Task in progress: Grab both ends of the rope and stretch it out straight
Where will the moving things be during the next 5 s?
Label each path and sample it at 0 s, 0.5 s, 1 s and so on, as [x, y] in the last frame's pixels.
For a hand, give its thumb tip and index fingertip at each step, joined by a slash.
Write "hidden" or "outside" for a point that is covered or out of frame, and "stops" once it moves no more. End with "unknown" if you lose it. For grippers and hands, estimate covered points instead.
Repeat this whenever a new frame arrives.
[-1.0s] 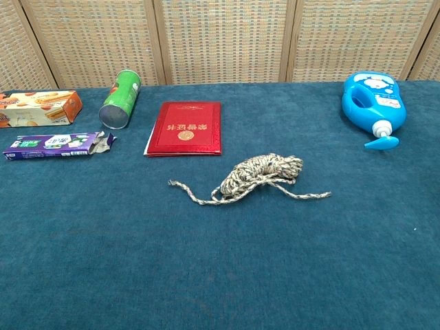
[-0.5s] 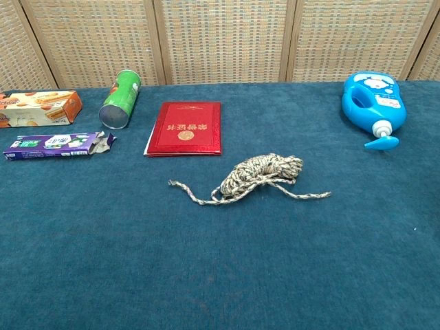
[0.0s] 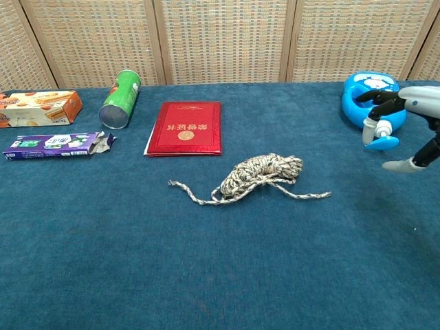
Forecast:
left robot hand: outside outside outside outside outside outside outside [23, 141]/[55, 116] [124, 170]/[143, 153] [157, 178]/[168, 168] [166, 183]/[174, 176]
right robot hand: [384, 166]/[366, 142] [332, 186]/[324, 176] [322, 196]/[316, 187] [316, 199]/[312, 192] [313, 200]/[310, 193] [311, 198]/[310, 193] [311, 197]/[310, 192] [311, 197]/[309, 193] [307, 198]/[305, 194] stops

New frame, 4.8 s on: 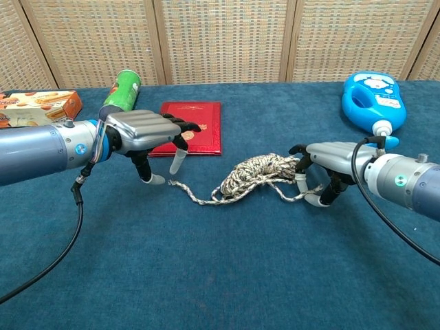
bundled speckled rope: [257, 177] [257, 177] [257, 177] [257, 177] [257, 177] [256, 174] [252, 172] [248, 173] [247, 174] stops
left robot hand: [164, 181]/[173, 173] [170, 186]/[177, 180] [176, 187]/[180, 182] [180, 188]/[182, 184] [178, 186]/[180, 183] [163, 175]/[165, 172] [115, 155]/[117, 152] [65, 146]/[67, 143] [49, 152]/[65, 127] [46, 159]/[83, 100] outside
right robot hand: [306, 197]/[305, 192] [307, 197]/[305, 192] [305, 196]/[304, 192] [304, 195]/[302, 191] [304, 193]/[303, 189] [313, 188]/[312, 183] [342, 180]/[341, 176] [372, 177]/[370, 172] [379, 180]/[368, 157] [402, 135]/[391, 91] [429, 60]/[439, 27]

